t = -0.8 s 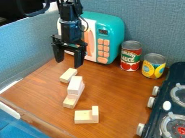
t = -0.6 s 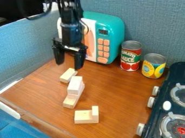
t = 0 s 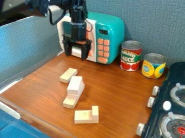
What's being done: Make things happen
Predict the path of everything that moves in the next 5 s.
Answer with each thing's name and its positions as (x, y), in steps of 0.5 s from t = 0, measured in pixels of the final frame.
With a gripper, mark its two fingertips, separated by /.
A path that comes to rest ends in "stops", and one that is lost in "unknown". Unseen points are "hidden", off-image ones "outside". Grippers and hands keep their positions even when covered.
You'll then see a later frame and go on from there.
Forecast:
light wooden rectangular block: (69, 75) (69, 75) (69, 75) (68, 76) (62, 73) (51, 60) (65, 67) (71, 76) (67, 77) (66, 78) (71, 78)
black robot gripper: (68, 56)/(83, 60) (60, 63)/(74, 67) (60, 71)/(76, 75) (62, 76)/(75, 79) (57, 73)/(69, 76) (44, 61)/(58, 64) (58, 66)/(72, 69) (65, 75)/(78, 80) (60, 77)/(74, 80) (59, 79)/(74, 79) (64, 80)/(79, 80)

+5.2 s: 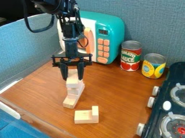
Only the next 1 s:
light wooden rectangular block: (73, 78) (71, 80) (70, 82)

